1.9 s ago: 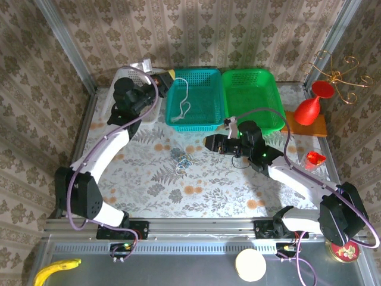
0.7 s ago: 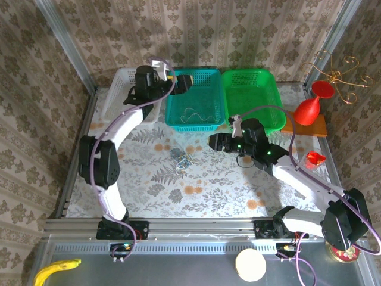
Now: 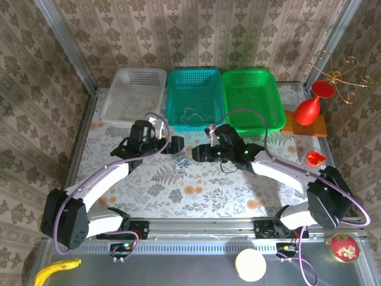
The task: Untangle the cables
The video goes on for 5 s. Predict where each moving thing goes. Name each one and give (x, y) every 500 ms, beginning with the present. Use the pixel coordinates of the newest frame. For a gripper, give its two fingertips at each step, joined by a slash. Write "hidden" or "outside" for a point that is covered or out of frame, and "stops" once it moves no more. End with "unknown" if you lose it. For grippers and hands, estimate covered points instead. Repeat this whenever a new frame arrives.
blue cable: (185, 163) (185, 163) (185, 163) (186, 162) (186, 162) (188, 160) (189, 156) (192, 154) (192, 153) (192, 145) (192, 144)
yellow cable: (183, 165) (183, 165) (183, 165) (184, 165) (185, 165) (187, 165) (190, 164) (192, 163) (192, 163) (197, 163) (197, 163)
tangled cable bundle: (184, 164) (184, 164) (184, 164) (185, 164) (186, 164) (188, 164) (189, 163) (191, 162) (191, 162) (195, 161) (195, 163)
robot's left gripper: (165, 137)/(183, 140) (163, 154)/(176, 154) (168, 151)/(178, 152) (176, 149)/(176, 149) (186, 147)/(186, 147) (187, 141)/(187, 141) (188, 137)/(188, 137) (188, 135)/(189, 135) (189, 135)/(189, 135) (192, 124)/(192, 124) (187, 116)/(187, 116)
robot's right gripper: (193, 153)/(203, 152) (193, 158)/(203, 156) (197, 158)/(207, 157) (194, 157)/(205, 156) (187, 153)/(197, 152) (191, 161)/(200, 161) (198, 162)/(206, 162) (204, 150)/(214, 151) (193, 146)/(203, 146) (198, 158)/(209, 159) (200, 158)/(210, 159)

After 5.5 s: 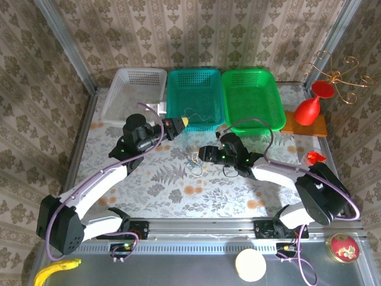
blue cable: (191, 143) (193, 142) (194, 142) (193, 142) (195, 143) (200, 141) (198, 131) (197, 128) (197, 126) (201, 115) (209, 105)
robot's left gripper: (187, 119)/(187, 119) (186, 122)/(186, 122) (186, 121)/(186, 121) (186, 121)/(186, 121) (186, 121)/(186, 121) (183, 129)/(183, 129) (175, 141)/(186, 143) (183, 152)/(198, 160) (189, 146)/(202, 151) (190, 152)/(197, 155) (188, 151)/(197, 154)
robot's right gripper: (201, 152)/(212, 153) (212, 146)/(222, 148) (203, 145)/(213, 145) (192, 146)/(201, 146) (199, 145)/(199, 145) (209, 139)/(210, 139) (205, 115)/(205, 115) (202, 114)/(203, 113) (201, 112)/(202, 112) (205, 82)/(206, 82) (212, 58)/(213, 58)

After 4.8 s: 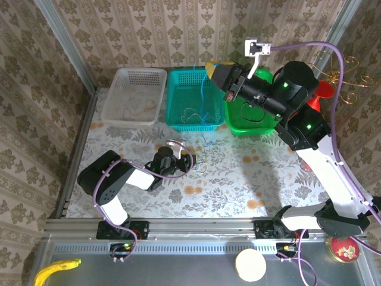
blue cable: (205, 107) (215, 101) (225, 95) (232, 95) (237, 96) (240, 101) (244, 106) (249, 112) (252, 116) stops
robot's left gripper: (189, 153)/(196, 155) (184, 144)/(198, 150) (171, 138)/(188, 141) (167, 136)/(184, 139) (167, 135)/(183, 138) (168, 134)/(184, 137) (167, 134)/(183, 136) (159, 137)/(177, 137) (155, 140)/(173, 137) (155, 146)/(173, 144) (157, 148)/(174, 144)
robot's right gripper: (208, 64)/(208, 64) (222, 56)/(222, 56) (230, 62)/(230, 62) (247, 65)/(247, 65) (251, 73)/(251, 73) (251, 84)/(252, 84) (246, 92)/(257, 92) (224, 96)/(236, 96) (209, 143)/(220, 143) (197, 155)/(206, 155) (181, 162)/(190, 161)

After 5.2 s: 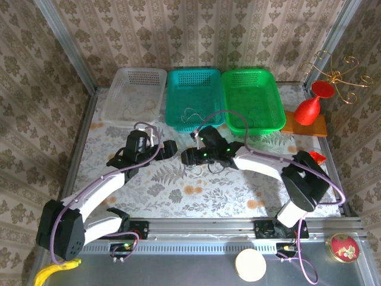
yellow cable: (194, 163) (195, 165) (196, 167) (197, 168) (196, 164) (193, 163) (193, 163) (194, 163) (196, 158) (197, 146) (202, 145)
robot's left gripper: (158, 148)/(175, 145) (166, 148)/(185, 149) (169, 150)/(188, 152) (169, 151)/(188, 153) (167, 159)/(186, 160) stops
robot's right gripper: (183, 158)/(191, 157) (204, 156)/(211, 156) (202, 162)/(207, 163) (203, 165)/(203, 165) (205, 146)/(205, 146) (200, 159)/(206, 160) (199, 165)/(206, 165) (200, 164)/(201, 164) (202, 146)/(202, 146) (204, 133)/(204, 133) (209, 135)/(209, 135)

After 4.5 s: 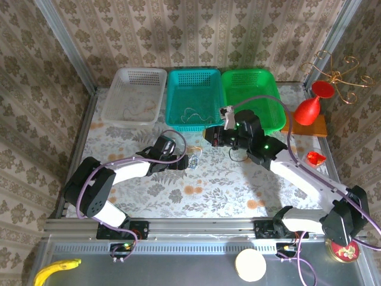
yellow cable: (197, 146) (202, 145) (205, 145) (208, 139) (212, 133) (214, 130) (214, 138) (211, 138) stops
tangled cable bundle: (193, 160) (196, 160) (196, 160) (198, 159) stops
robot's left gripper: (166, 160)/(184, 161) (166, 160)/(185, 161) (168, 151)/(186, 152) (176, 159)/(195, 162) (176, 159)/(195, 162) (178, 150)/(196, 152) (183, 142)/(197, 142) (192, 147)/(201, 146) (194, 147)/(201, 146) (198, 146)/(198, 146) (198, 141)/(198, 141)
robot's right gripper: (204, 133)/(204, 133) (209, 135)/(209, 135) (211, 136)/(211, 136) (215, 129)/(215, 130) (227, 97)/(227, 97) (227, 119)/(227, 119) (220, 134)/(221, 134) (210, 138)/(211, 138) (209, 138)/(209, 138) (209, 138)/(209, 138) (213, 136)/(215, 137)

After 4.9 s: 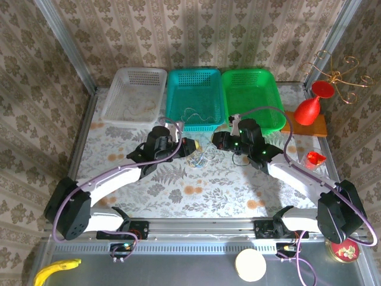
yellow cable: (209, 139) (207, 141) (205, 142) (185, 126) (161, 107) (153, 105) (146, 103) (141, 103) (140, 106) (138, 109) (138, 110)
robot's left gripper: (197, 144)/(197, 144) (198, 140)/(198, 140) (197, 139)/(197, 139) (179, 128)/(179, 128) (140, 101)/(140, 101) (121, 92)/(121, 92) (129, 95)/(130, 95) (124, 93)/(124, 93) (116, 98)/(132, 89) (143, 102)/(160, 97) (174, 141)/(190, 143)
robot's right gripper: (212, 137)/(213, 137) (217, 132)/(219, 133) (227, 132)/(229, 134) (234, 133)/(237, 135) (231, 134)/(238, 139) (225, 135)/(234, 138) (224, 133)/(233, 136) (223, 134)/(232, 136) (219, 140)/(228, 141) (212, 145)/(222, 145) (212, 151)/(222, 152)

